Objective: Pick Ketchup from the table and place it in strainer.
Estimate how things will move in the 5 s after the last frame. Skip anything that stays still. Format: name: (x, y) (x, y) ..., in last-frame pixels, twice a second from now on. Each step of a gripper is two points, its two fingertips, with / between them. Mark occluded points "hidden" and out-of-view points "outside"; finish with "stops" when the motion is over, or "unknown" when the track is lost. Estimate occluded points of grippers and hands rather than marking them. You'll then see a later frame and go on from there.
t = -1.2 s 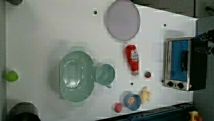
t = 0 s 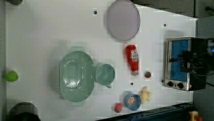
red ketchup bottle: (133, 59) (133, 59) (133, 59) (134, 60) (134, 61) (136, 62) (162, 53) (168, 53) (134, 62) (99, 71) (83, 75)
robot gripper: (170, 60)/(171, 61) (150, 60)/(152, 60) (140, 58)/(143, 59) (137, 61)/(139, 62) (133, 65)/(136, 64) (131, 67)/(134, 67) (156, 59)/(159, 59) (159, 58)/(162, 59) (125, 68)/(128, 69) (91, 78)/(95, 78) (78, 79)/(82, 80)

